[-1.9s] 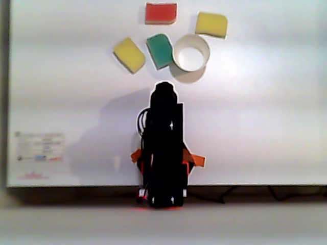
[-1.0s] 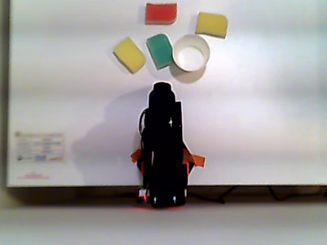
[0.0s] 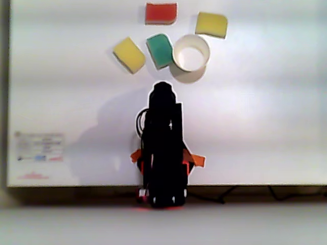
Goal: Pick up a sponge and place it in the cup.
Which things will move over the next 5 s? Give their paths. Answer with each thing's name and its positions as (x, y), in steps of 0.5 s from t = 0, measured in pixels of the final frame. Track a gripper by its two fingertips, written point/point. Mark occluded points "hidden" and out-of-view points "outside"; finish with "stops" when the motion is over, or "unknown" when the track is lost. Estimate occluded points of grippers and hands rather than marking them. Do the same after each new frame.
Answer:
yellow sponge: (129, 55) (129, 55) (129, 55) hidden hidden hidden (116, 38) (114, 36) (125, 26) (156, 28) (178, 36)
black robot gripper: (160, 84)/(165, 84) (149, 84)/(155, 83) (135, 72)/(144, 69) (122, 53)/(136, 44) (123, 54)/(138, 40) (125, 56)/(137, 40) (123, 51)/(130, 34) (120, 46)/(126, 30) (131, 35)/(138, 19) (162, 38)/(169, 21) (183, 46)/(191, 30)

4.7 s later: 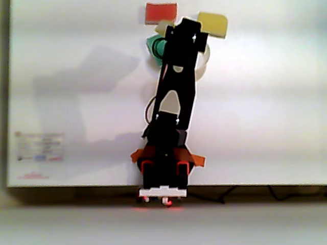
yellow sponge: (173, 33) (181, 39) (189, 45) (191, 47) (193, 50) stops
black robot gripper: (179, 43)/(186, 27) (186, 49)/(194, 33) (193, 55)/(202, 39) (195, 57)/(204, 41) (195, 60)/(207, 41) (191, 60)/(203, 42) (180, 60)/(191, 48) (161, 71)/(168, 67) (164, 86)/(169, 86) stops

